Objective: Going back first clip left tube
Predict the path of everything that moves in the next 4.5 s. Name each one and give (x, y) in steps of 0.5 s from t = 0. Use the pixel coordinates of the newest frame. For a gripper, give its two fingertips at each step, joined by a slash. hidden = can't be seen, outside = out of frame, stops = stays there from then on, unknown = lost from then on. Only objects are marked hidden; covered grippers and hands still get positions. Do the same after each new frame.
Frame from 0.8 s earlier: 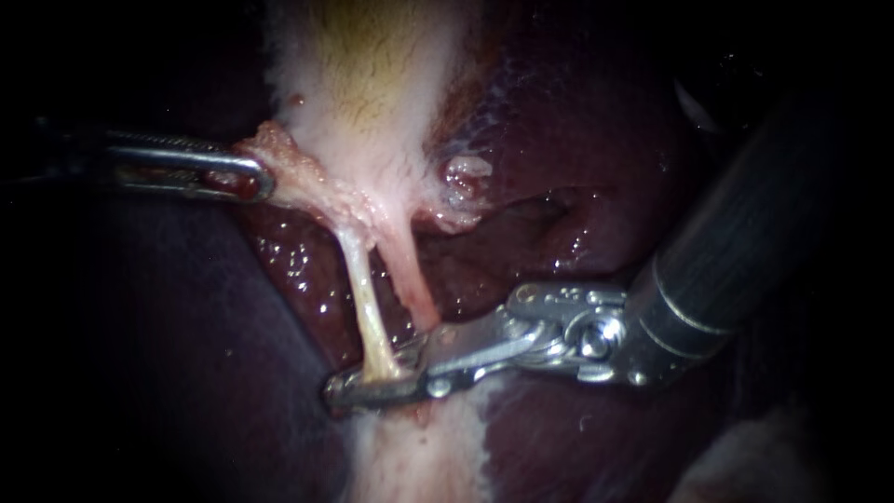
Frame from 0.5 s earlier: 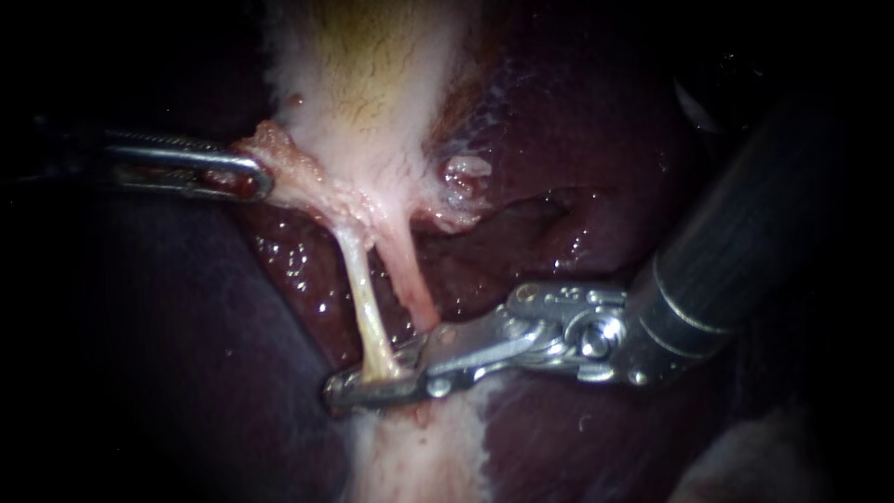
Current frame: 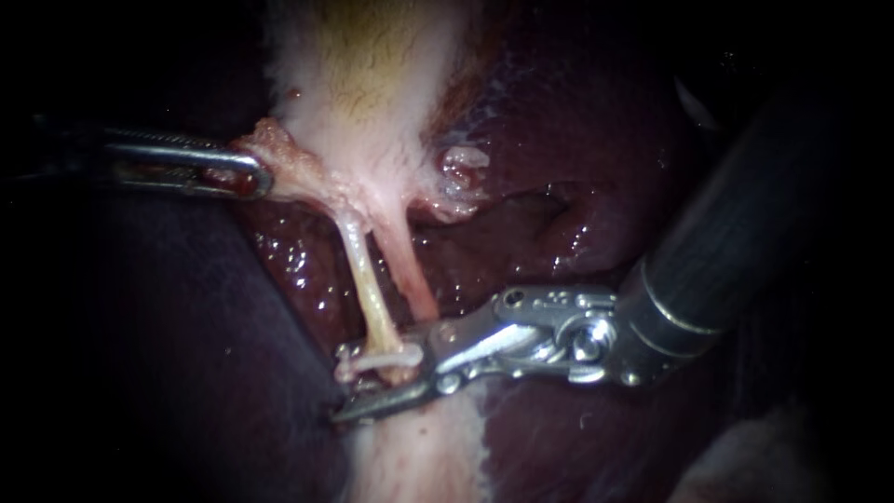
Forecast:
white surgical clip: (377, 361) (388, 307) (397, 309) (373, 351) (374, 344) (375, 341) (375, 338) (376, 335) (383, 333) (395, 337)
gallbladder with duct and artery: (369, 129) (369, 129) (369, 129) (369, 129) (369, 129) (369, 129) (369, 129) (369, 129) (377, 126) (395, 131)
left gripper: (270, 175)/(267, 187) (270, 175)/(267, 187) (270, 175)/(267, 187) (270, 175)/(267, 187) (270, 175)/(267, 187) (269, 175)/(266, 187) (269, 175)/(266, 187) (268, 175)/(265, 187) (285, 169)/(282, 183) (320, 179)/(316, 193)
right gripper: (339, 352)/(332, 418) (353, 289)/(345, 365) (372, 291)/(359, 367) (337, 326)/(331, 405) (335, 323)/(334, 400) (398, 297)/(399, 378) (460, 271)/(464, 357) (514, 245)/(520, 335) (520, 246)/(525, 337) (525, 246)/(531, 337)

